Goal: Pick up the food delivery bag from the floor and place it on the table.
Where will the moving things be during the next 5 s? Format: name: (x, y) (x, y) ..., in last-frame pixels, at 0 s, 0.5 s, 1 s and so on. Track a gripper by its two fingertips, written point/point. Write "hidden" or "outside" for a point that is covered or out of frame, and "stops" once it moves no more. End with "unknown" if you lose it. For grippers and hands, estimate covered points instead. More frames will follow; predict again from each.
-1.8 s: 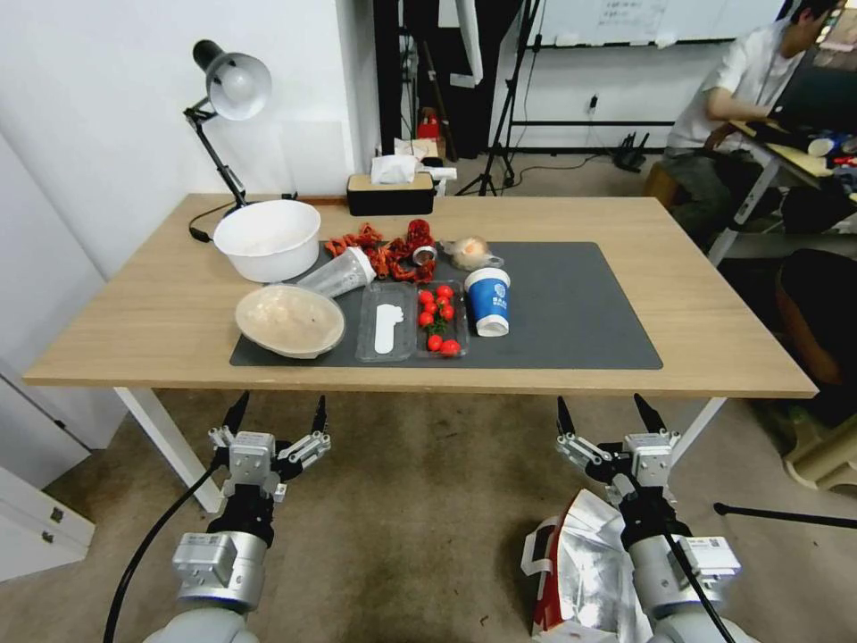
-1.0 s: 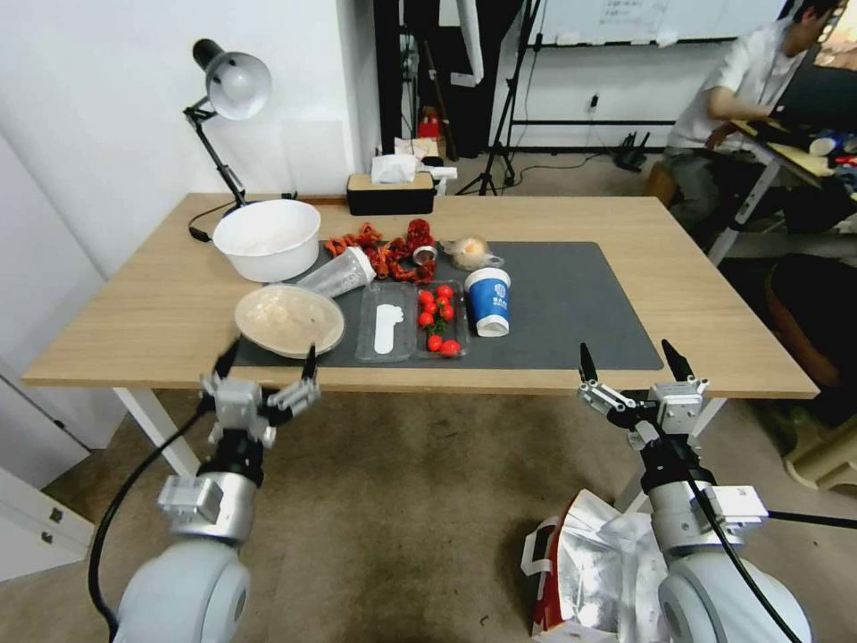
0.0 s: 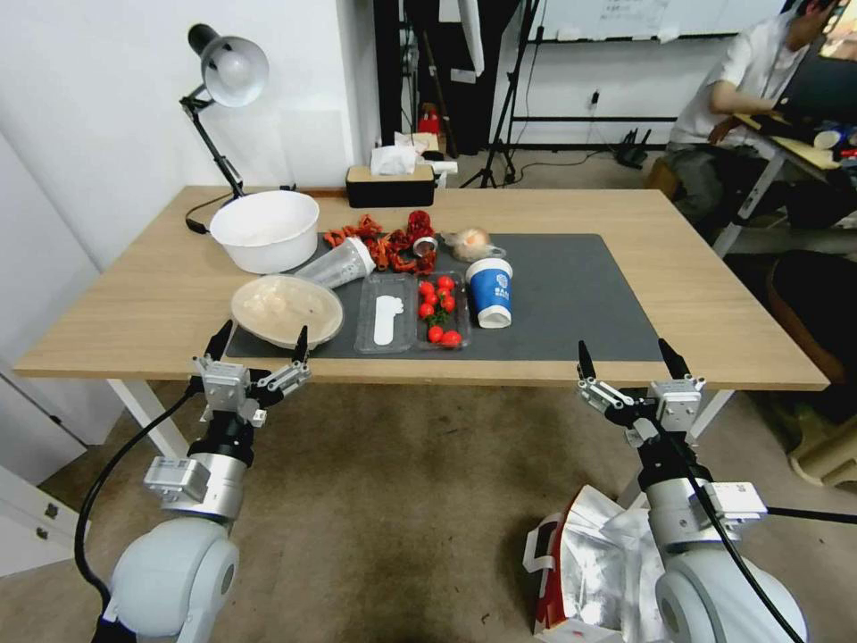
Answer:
red and white delivery bag: (604, 573) (605, 571) (607, 569) (610, 566) (612, 564) (615, 561) (617, 559) (619, 557) (622, 555) (626, 552) (630, 549)
robot's left gripper: (234, 321)/(307, 327) (239, 327)/(311, 334) (240, 329)/(312, 337) (242, 329)/(313, 337) (239, 330)/(311, 338) (236, 331)/(307, 338) (235, 332)/(305, 339) stops

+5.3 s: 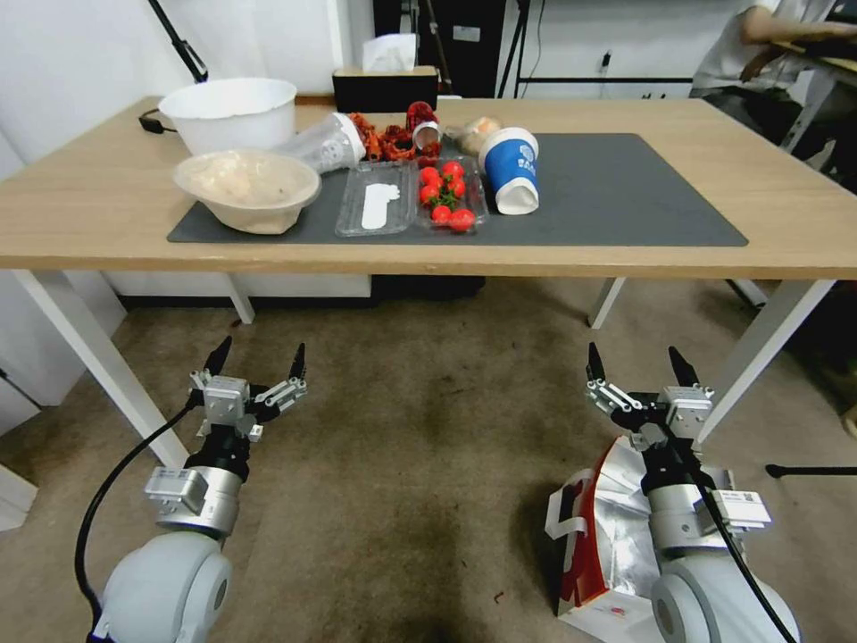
red and white delivery bag: (633, 548) (640, 545) (647, 543) (654, 541) (661, 538) (668, 537) stops
robot's left gripper: (233, 338)/(304, 344) (234, 338)/(304, 345) (236, 338)/(306, 345) (236, 338)/(306, 346) (233, 336)/(303, 343) (232, 335)/(302, 341) (233, 336)/(302, 341) (224, 337)/(294, 340) (215, 342)/(286, 344) (212, 348)/(282, 348) (208, 348)/(279, 348)
robot's right gripper: (671, 349)/(594, 345) (672, 350)/(595, 346) (669, 354)/(593, 350) (672, 353)/(595, 349) (670, 352)/(594, 348) (671, 353)/(595, 350) (673, 358)/(597, 353) (730, 397)/(644, 386) (841, 467)/(744, 444) outside/(763, 492) (825, 547)/(737, 516)

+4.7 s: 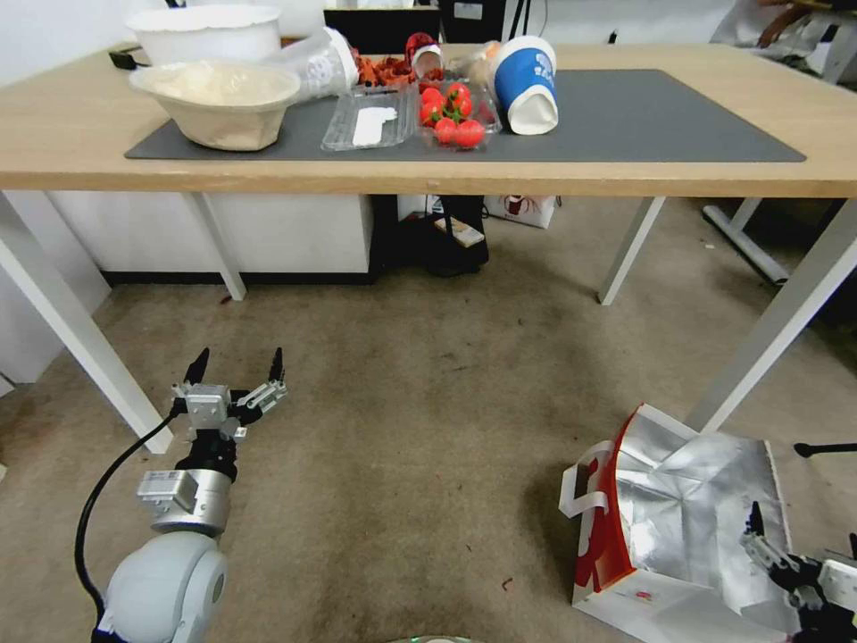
red and white delivery bag: (672, 536) (672, 536) (672, 536) (672, 536) (664, 526) (604, 492) (544, 496) (536, 506) (540, 517) stops
robot's left gripper: (210, 349)/(280, 348) (206, 350)/(277, 350) (200, 348)/(273, 347) (199, 348)/(272, 346) (195, 347)/(268, 345) (188, 344)/(261, 343) (173, 340)/(249, 338) (162, 337)/(240, 335) (169, 337)/(246, 335) stops
robot's right gripper: (847, 539)/(754, 507) (815, 555)/(731, 524) (780, 548)/(744, 534) (765, 535)/(765, 535) (758, 511)/(758, 511) (686, 427)/(685, 427) (595, 376)/(595, 376) (576, 361)/(576, 361) (580, 362)/(580, 362) stops

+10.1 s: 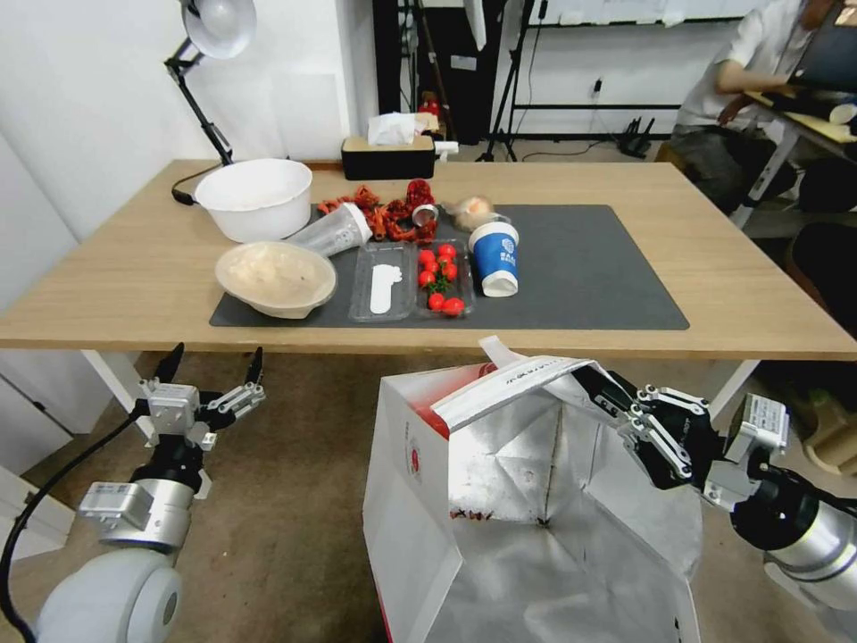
red and white delivery bag: (532, 516) (532, 516) (532, 516) (532, 516) (532, 516) (532, 517) (532, 494) (540, 429) (616, 340) (656, 284) (675, 261)
robot's left gripper: (185, 344)/(261, 348) (189, 345)/(264, 350) (188, 346)/(263, 351) (189, 345)/(264, 351) (190, 346)/(265, 351) (192, 344)/(267, 348) (191, 341)/(265, 346) (197, 340)/(271, 345) (210, 338)/(281, 346) (215, 338)/(287, 347) (222, 341)/(293, 350)
robot's right gripper: (575, 368)/(575, 368) (576, 367)/(576, 367) (576, 367)/(576, 367) (576, 367)/(575, 367) (576, 367)/(576, 368) (575, 369)/(575, 370) (577, 365)/(577, 365) (645, 268)/(645, 268) (761, 198)/(760, 198) (803, 171)/(803, 171) (825, 200)/(825, 200)

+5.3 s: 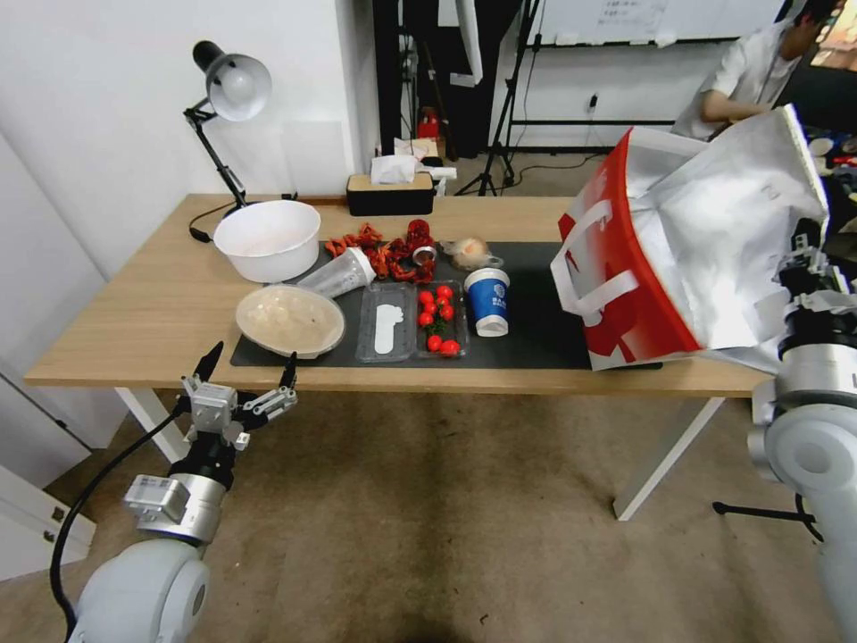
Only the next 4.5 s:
red and white delivery bag: (686, 248) (687, 246) (672, 244) (656, 245) stops
robot's left gripper: (225, 342)/(296, 352) (230, 344)/(300, 354) (230, 343)/(300, 354) (227, 343)/(298, 354) (219, 345)/(290, 353) (216, 356)/(285, 362) (213, 370)/(281, 376) stops
robot's right gripper: (805, 225)/(805, 225) (808, 227)/(803, 222) (845, 221)/(814, 191) (852, 210)/(804, 171) (782, 236)/(704, 235) (717, 325)/(643, 330) (703, 382)/(633, 381) (709, 381)/(638, 380) stops

